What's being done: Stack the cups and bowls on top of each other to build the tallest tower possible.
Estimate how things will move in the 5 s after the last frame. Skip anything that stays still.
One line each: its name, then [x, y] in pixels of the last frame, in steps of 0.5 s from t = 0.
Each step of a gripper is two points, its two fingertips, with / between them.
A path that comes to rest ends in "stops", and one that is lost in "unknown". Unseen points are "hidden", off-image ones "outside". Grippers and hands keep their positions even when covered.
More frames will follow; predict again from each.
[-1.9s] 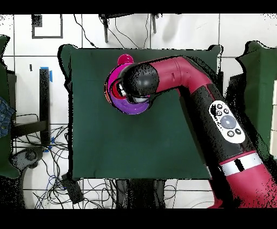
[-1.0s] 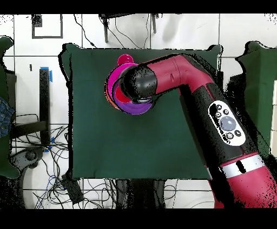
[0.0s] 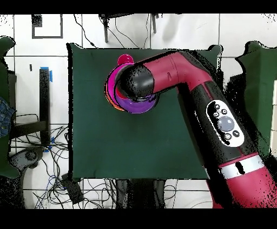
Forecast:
red plastic cup: [126, 90] [124, 89] [122, 89] [127, 106] [137, 108] [132, 108] stops
gripper: [132, 84]/[141, 80] [129, 84]/[138, 80] [126, 83]/[135, 78] [131, 74]/[140, 70] [135, 57]/[145, 51] [133, 45]/[143, 39] [125, 45]/[135, 39] [122, 45]/[132, 40] [115, 35]/[125, 30] [122, 28]/[133, 25] [139, 27]/[149, 24]

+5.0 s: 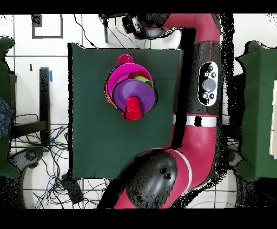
gripper: [138, 27]/[148, 24] [145, 32]/[155, 30] [143, 40]/[153, 39] [137, 46]/[146, 46] [134, 43]/[143, 43] [131, 40]/[140, 40] [128, 47]/[136, 47] [126, 54]/[135, 54] [124, 55]/[133, 55] [128, 55]/[137, 54] [131, 56]/[139, 55]

